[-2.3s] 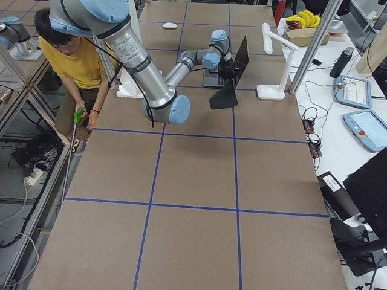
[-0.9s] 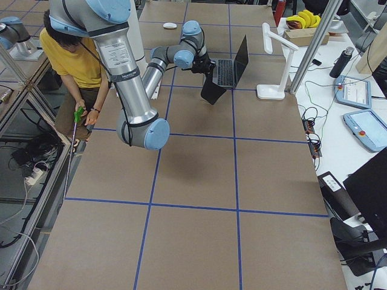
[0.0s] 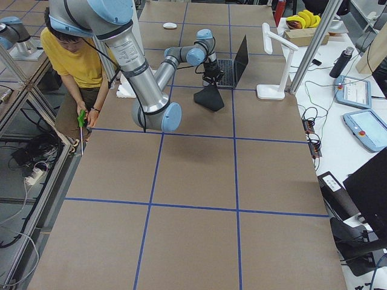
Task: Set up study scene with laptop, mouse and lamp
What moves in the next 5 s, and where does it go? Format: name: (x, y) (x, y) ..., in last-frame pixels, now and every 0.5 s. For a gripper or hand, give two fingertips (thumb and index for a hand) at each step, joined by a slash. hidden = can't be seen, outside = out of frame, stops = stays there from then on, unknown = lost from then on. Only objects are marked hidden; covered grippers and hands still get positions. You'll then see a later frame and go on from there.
black mouse pad: (209, 98) (216, 96) (220, 95) (222, 96) stops
human hand on the left: (86, 112)/(81, 117) (85, 111)/(81, 117) (81, 96)/(76, 100) (73, 73)/(68, 73) (68, 54)/(62, 52) (69, 55)/(63, 52) (70, 55)/(64, 53) (71, 59)/(67, 59) (72, 68)/(71, 70) (74, 76)/(75, 81) (71, 89)/(69, 95)
human hand on the right: (87, 123)/(88, 128) (86, 120)/(85, 126) (84, 118)/(85, 125) (81, 116)/(85, 124) stops
robot's left gripper: outside outside outside outside outside outside outside outside (198, 3)/(196, 8) (185, 7)/(183, 14) (179, 10)/(178, 16)
robot's right gripper: (215, 89)/(215, 89) (222, 84)/(222, 84) (229, 86)/(229, 86) (235, 87)/(229, 88) (236, 83)/(224, 89) (229, 88)/(219, 97) (221, 105)/(215, 116) (210, 142)/(210, 158) (194, 170)/(196, 190) (192, 173)/(193, 193) (192, 173)/(193, 193)

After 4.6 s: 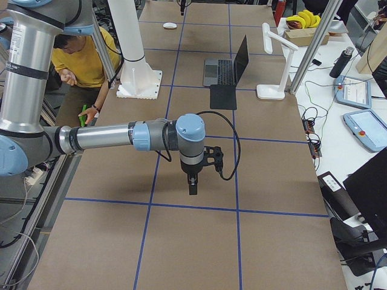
white computer mouse: (170, 25) (170, 25) (170, 25) (170, 25) (170, 25) (170, 25) (170, 25) (170, 25) (171, 25) (172, 25) (179, 32)
human hand on the left: (74, 78)/(76, 84) (70, 92)/(67, 98) (65, 105)/(59, 111) (66, 95)/(59, 99) (68, 80)/(62, 81) (70, 65)/(64, 64) (73, 61)/(67, 59) (76, 74)/(71, 73) (80, 91)/(76, 93) (84, 108)/(81, 112) (86, 112)/(82, 117)
robot's left gripper: (183, 8)/(181, 14) (178, 11)/(177, 17) (174, 15)/(174, 20) (172, 17)/(171, 23) (171, 20)/(170, 26) (170, 21)/(169, 27) (169, 23)/(168, 28) (168, 24)/(167, 28) (168, 25)/(167, 28) (170, 25)/(169, 27) (174, 26)/(174, 29)

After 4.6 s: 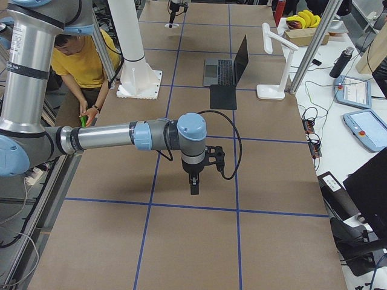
white computer mouse: (172, 25) (181, 34) (190, 42) (199, 51) (208, 64) (217, 77) (226, 90) (226, 92) (226, 93) stops
human hand on the left: (85, 112)/(82, 117) (86, 112)/(82, 117) (86, 112)/(83, 117) (86, 112)/(83, 117) (86, 112)/(83, 117) (86, 112)/(82, 117) (86, 112)/(82, 117) (86, 108)/(81, 115) (86, 104)/(80, 113) (86, 100)/(79, 110) (80, 82)/(79, 86)
robot's left gripper: (170, 25)/(169, 27) (176, 28)/(176, 30) (185, 37)/(184, 40) (197, 49)/(197, 53) (212, 69)/(212, 75) (221, 83)/(222, 89) (223, 87)/(224, 94) (221, 86)/(221, 95) (218, 71)/(218, 79) (214, 39)/(212, 46) (219, 7)/(214, 14)
robot's right gripper: (194, 173)/(195, 193) (193, 174)/(194, 194) (192, 178)/(192, 199) (191, 180)/(191, 201) (191, 181)/(190, 202) (191, 182)/(190, 203) (190, 182)/(190, 203) (190, 182)/(189, 203) (189, 185)/(188, 206) (190, 186)/(189, 207) (192, 185)/(191, 207)

